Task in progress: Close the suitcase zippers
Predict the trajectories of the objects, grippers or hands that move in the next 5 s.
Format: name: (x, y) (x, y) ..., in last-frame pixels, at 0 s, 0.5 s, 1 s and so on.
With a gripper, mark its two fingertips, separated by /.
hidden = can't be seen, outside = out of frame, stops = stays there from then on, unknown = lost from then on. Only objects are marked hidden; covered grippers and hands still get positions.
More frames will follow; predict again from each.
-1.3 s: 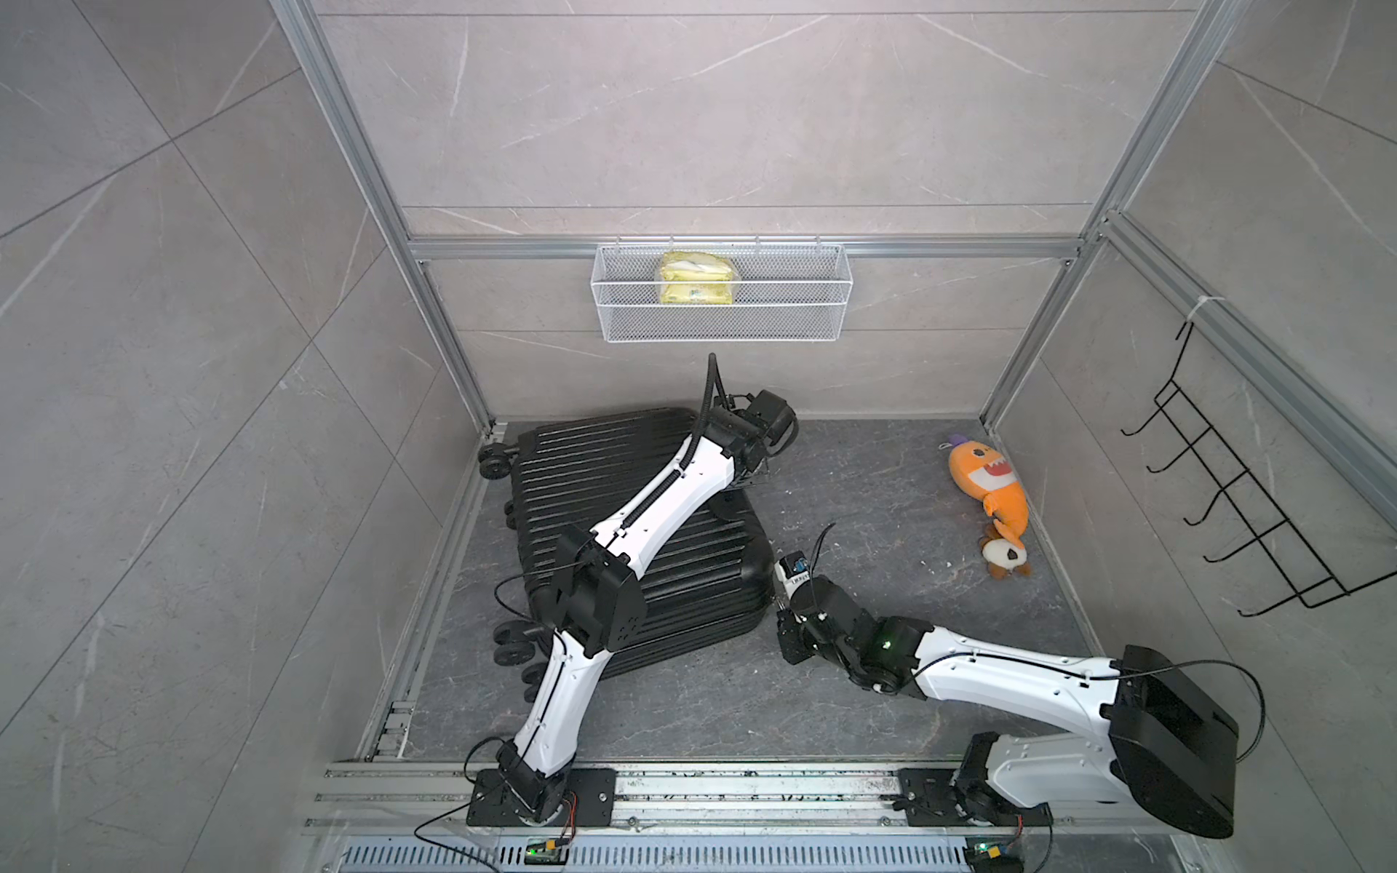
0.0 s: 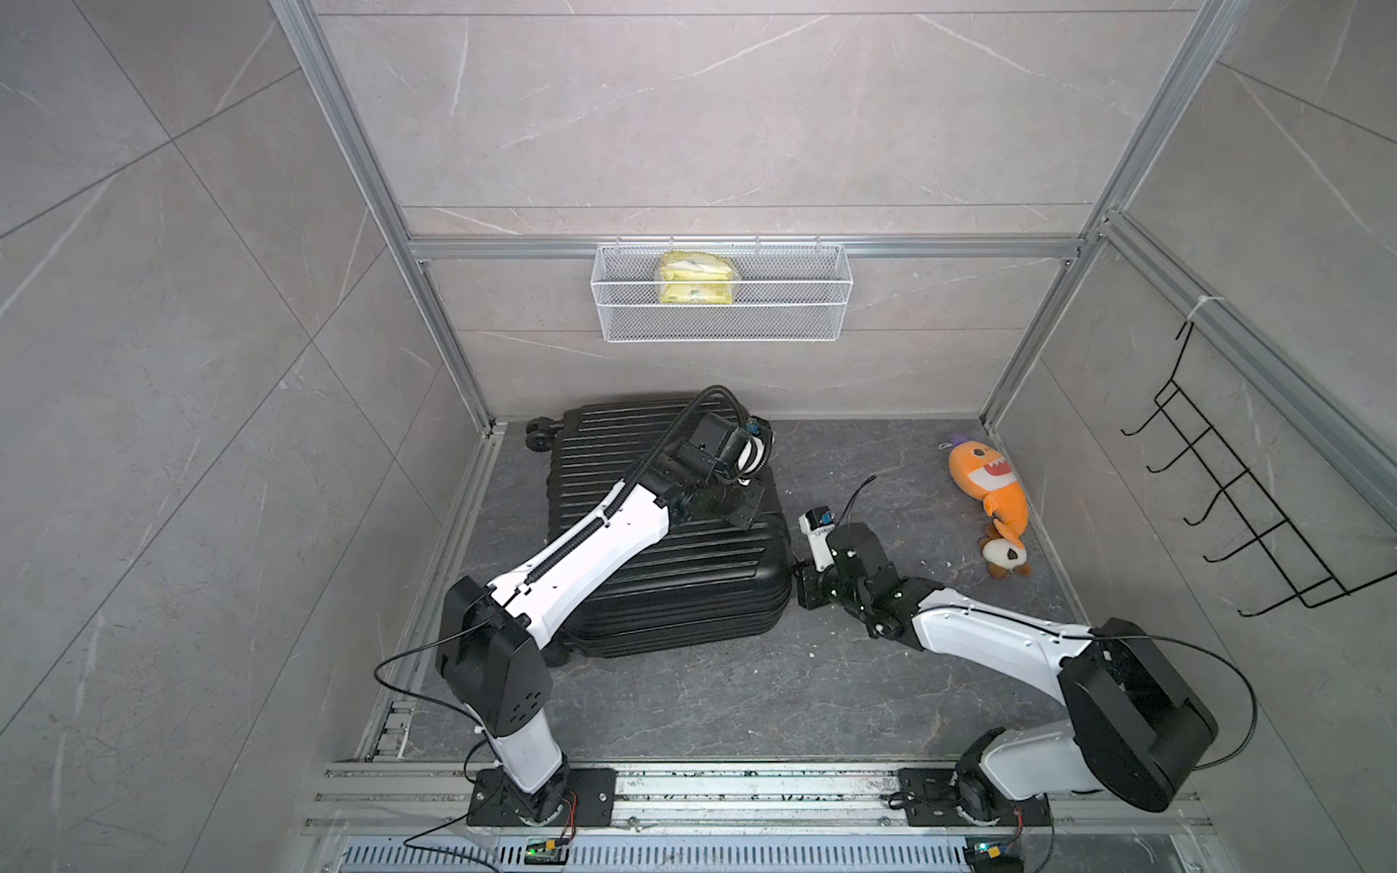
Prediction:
black hard-shell suitcase: (666, 526) (652, 530) (638, 535) (624, 539) (631, 528) (638, 529) (634, 541) (634, 542) (637, 540) (645, 534) (672, 525)
robot's left gripper: (753, 499)/(758, 502) (745, 496)/(763, 506) (732, 472)/(762, 482) (726, 499)/(754, 508) (735, 510)/(746, 512) (740, 508)/(754, 511) (739, 533)/(752, 537) (736, 551)/(749, 557) (741, 552)/(753, 558) (746, 554)/(757, 561) (737, 563)/(760, 580)
robot's right gripper: (794, 569)/(794, 569) (796, 568)/(797, 568) (758, 608)/(758, 607) (748, 613)/(749, 613) (748, 616)/(749, 615) (763, 607)/(764, 606) (770, 574)/(771, 574) (795, 528)/(795, 528) (796, 515)/(796, 515) (802, 504)/(802, 504) (826, 523)/(827, 522)

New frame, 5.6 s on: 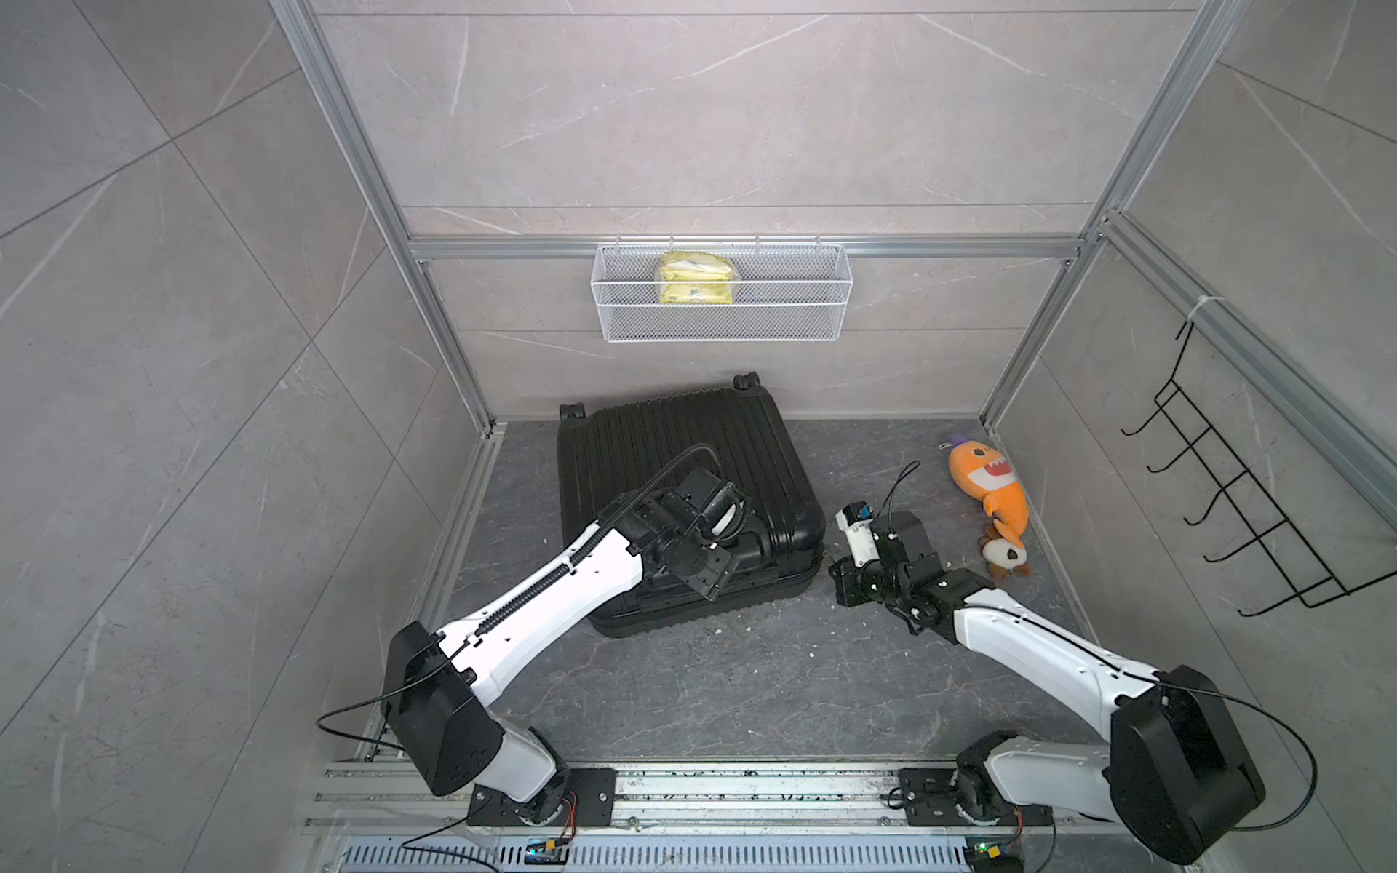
black hard-shell suitcase: (685, 506) (674, 502) (650, 502) (635, 500) (634, 501) (635, 502) (643, 503) (657, 506) (661, 511) (659, 526) (659, 526)
robot's left gripper: (684, 551)/(720, 575) (659, 546)/(698, 572) (580, 538)/(633, 534) (582, 569)/(630, 533) (586, 587)/(618, 551) (606, 581)/(630, 553) (595, 570)/(605, 556) (596, 570)/(606, 555) (590, 569)/(601, 555) (559, 570)/(574, 559) (558, 568)/(572, 558)
robot's right gripper: (832, 570)/(833, 570) (806, 594)/(807, 593) (770, 616)/(771, 615) (744, 622)/(745, 621) (742, 622)/(743, 622) (741, 624)/(742, 623) (732, 638)/(733, 638) (750, 629)/(751, 628) (768, 608)/(769, 607) (790, 584)/(791, 584) (795, 578)/(796, 578)

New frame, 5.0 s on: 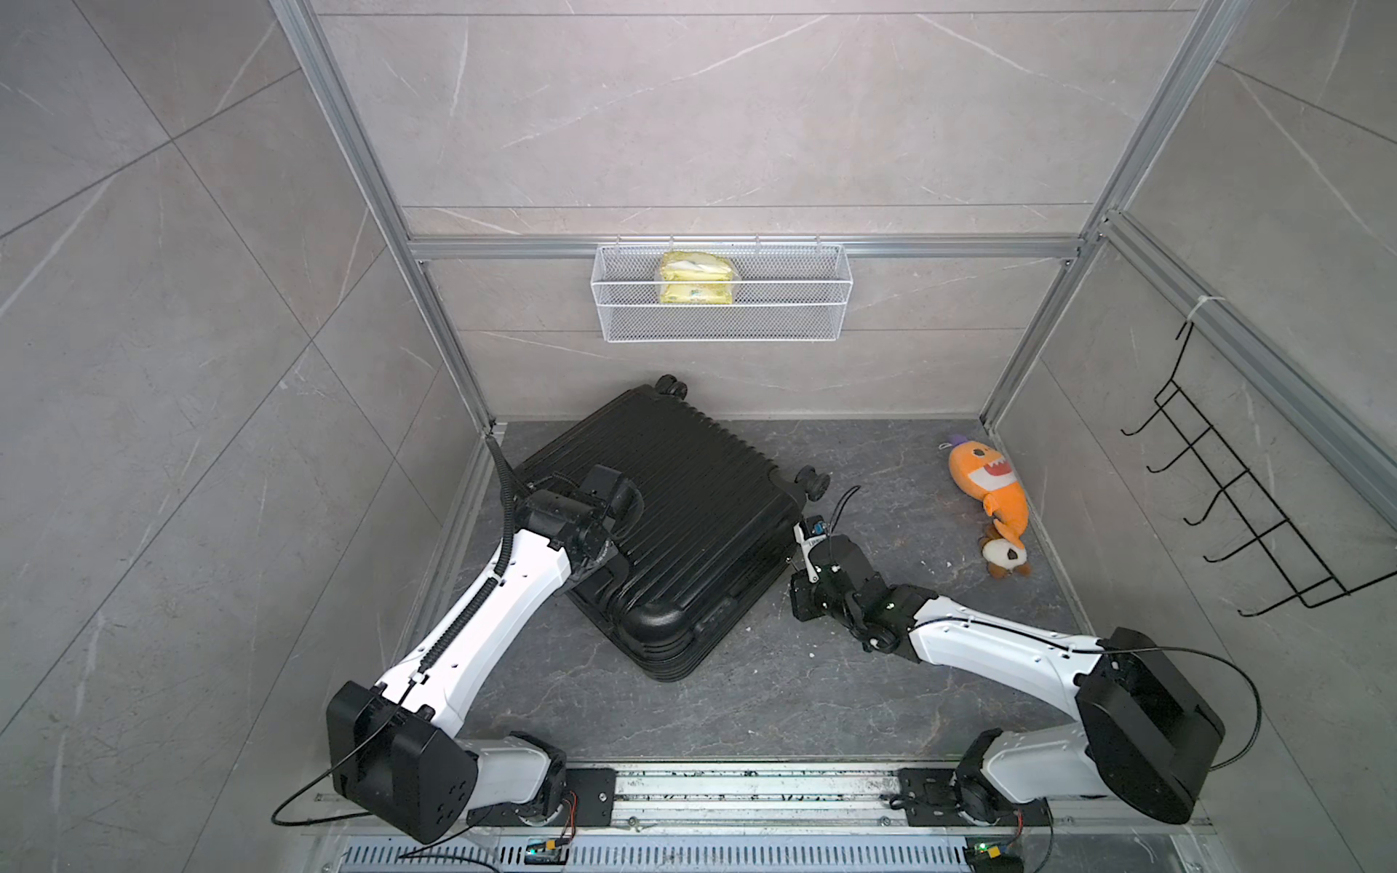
black hard-shell suitcase: (659, 526) (659, 524) (661, 524) (664, 524) (678, 517) (708, 512) (729, 511) stops
robot's left gripper: (558, 568)/(572, 558) (559, 563)/(574, 553) (560, 557)/(575, 548) (559, 550)/(575, 542) (567, 543)/(584, 535) (590, 543)/(636, 534) (580, 535)/(639, 529) (514, 546)/(576, 532) (502, 577)/(558, 563) (517, 559)/(571, 550) (533, 554)/(585, 549)
robot's right gripper: (795, 578)/(796, 578) (802, 566)/(803, 566) (810, 556)/(810, 556) (815, 553)/(816, 553) (816, 547)/(817, 547) (851, 526)/(852, 526) (879, 521)/(896, 524) (916, 544)/(948, 549) (927, 555)/(960, 563) (917, 537)/(952, 544) (907, 532)/(948, 538)

